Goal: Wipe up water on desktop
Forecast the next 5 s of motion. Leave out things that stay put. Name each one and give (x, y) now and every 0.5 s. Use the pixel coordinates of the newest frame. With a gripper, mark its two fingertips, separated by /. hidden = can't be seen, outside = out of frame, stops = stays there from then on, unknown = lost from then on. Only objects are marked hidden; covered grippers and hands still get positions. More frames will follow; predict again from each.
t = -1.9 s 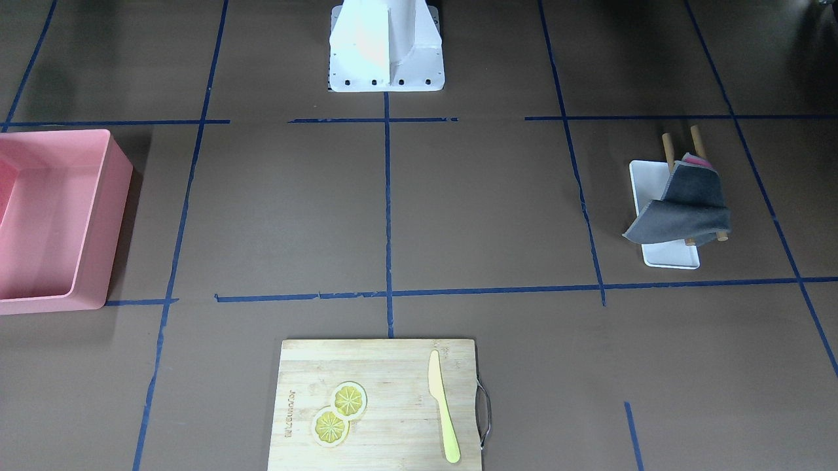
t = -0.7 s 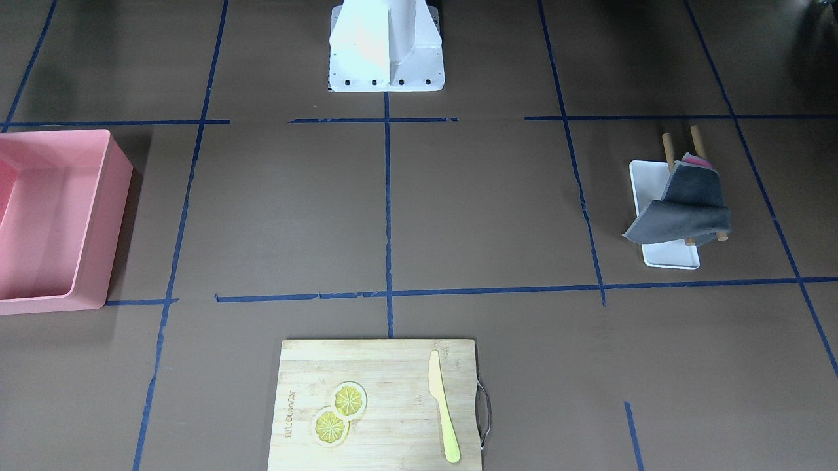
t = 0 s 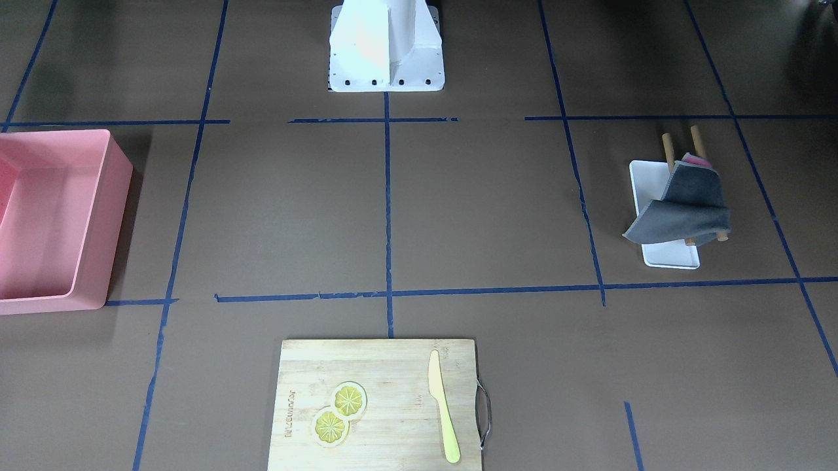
grey and pink cloth: (683, 207) (683, 207) (683, 207) (683, 207) (683, 208) (682, 209) (614, 210) (519, 210) (436, 212) (400, 215) (378, 208)
robot's left gripper: outside (811, 179)/(764, 168) (749, 195)/(705, 189) (733, 206)/(700, 201) (715, 204)/(712, 204) (704, 193)/(703, 193) (644, 185)/(642, 184) (527, 184)/(525, 184) (446, 191)/(444, 192) (405, 194)/(403, 195) (378, 190)/(376, 191)
robot's right gripper: outside outside outside outside outside outside (74, 194)/(23, 220) (183, 202)/(134, 228) (283, 175)/(233, 202) (344, 145)/(299, 173) (374, 133)/(332, 160)

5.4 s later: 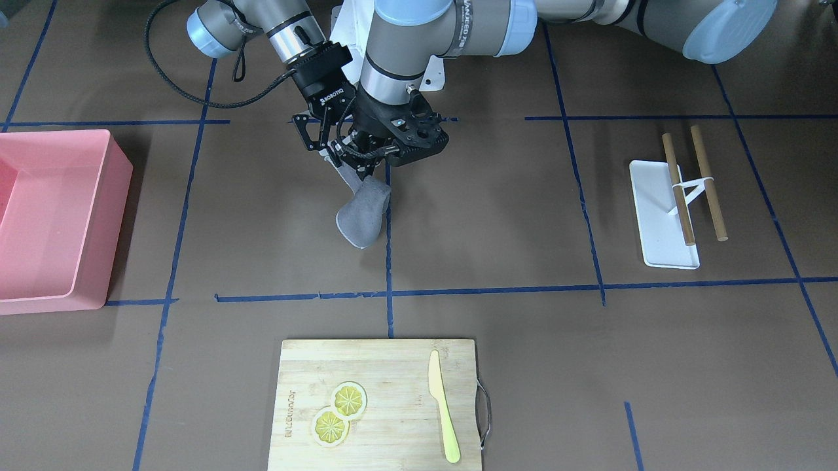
grey and pink cloth: (360, 203) (355, 196) (352, 191) (353, 192) (353, 192) (335, 198) (273, 213) (233, 201) (236, 200) (282, 209) (255, 215)
robot's left gripper: (365, 178)/(363, 178) (358, 165)/(356, 166) (355, 160)/(353, 160) (355, 159)/(354, 160) (363, 148)/(342, 153) (404, 139)/(371, 145) (446, 162)/(412, 167) (491, 185)/(455, 190) (550, 204)/(505, 211) (618, 219)/(566, 227) (699, 226)/(643, 232)
robot's right gripper: (383, 140)/(340, 165) (380, 148)/(339, 171) (378, 154)/(346, 172) (360, 169)/(356, 171) (358, 170)/(356, 171) (336, 179)/(333, 180) (264, 202)/(261, 202) (196, 187)/(193, 187) (264, 192)/(262, 192) (332, 198)/(329, 198) (236, 213)/(233, 213)

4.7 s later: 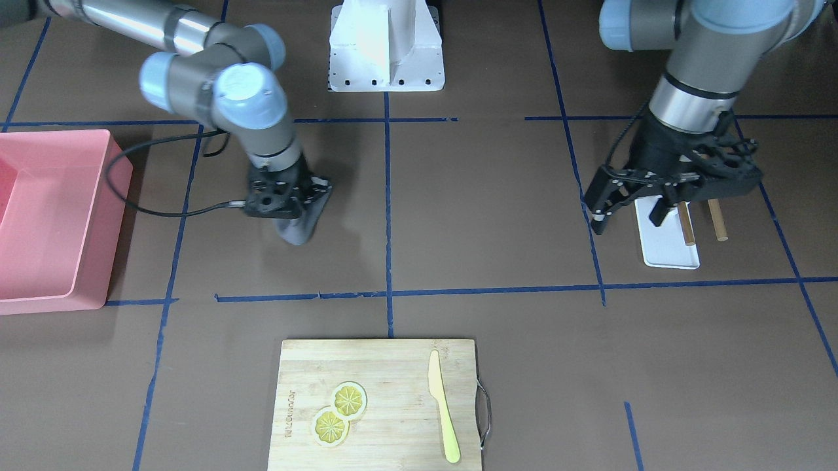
grey and pink cloth: (302, 213) (215, 216) (244, 214) (286, 211) (325, 209) (331, 209) (337, 209) (317, 208) (243, 206) (166, 203) (89, 200)
robot's left gripper: (649, 224)/(596, 231) (737, 224)/(679, 228) (775, 211)/(718, 212) outside/(795, 179) outside/(827, 167) outside outside outside outside outside/(836, 138) outside/(830, 137)
robot's right gripper: (304, 206)/(301, 205) (199, 213)/(196, 213) (266, 205)/(263, 205) (355, 195)/(352, 195) (303, 201)/(301, 201) (205, 204)/(202, 204) (305, 199)/(302, 199) (353, 201)/(350, 201) (253, 198)/(251, 198) (91, 184)/(88, 184) outside

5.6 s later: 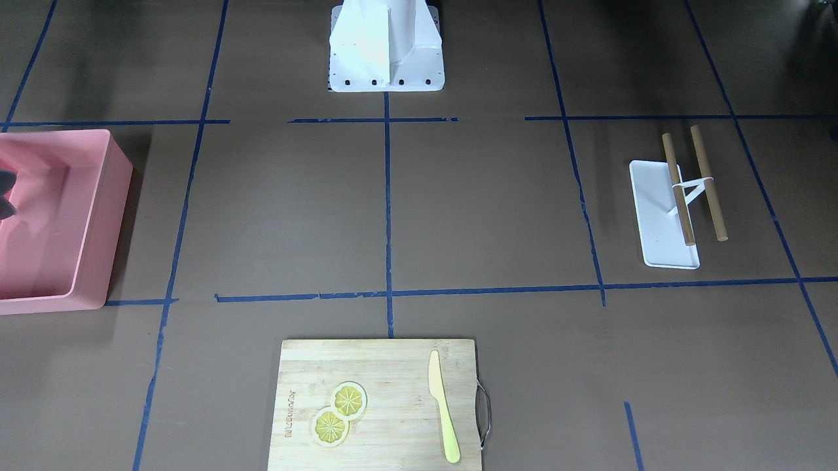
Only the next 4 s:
grey and pink cloth: (1, 196) (20, 213) (38, 230) stops
robot's right gripper: outside outside (8, 188)/outside outside outside outside stops

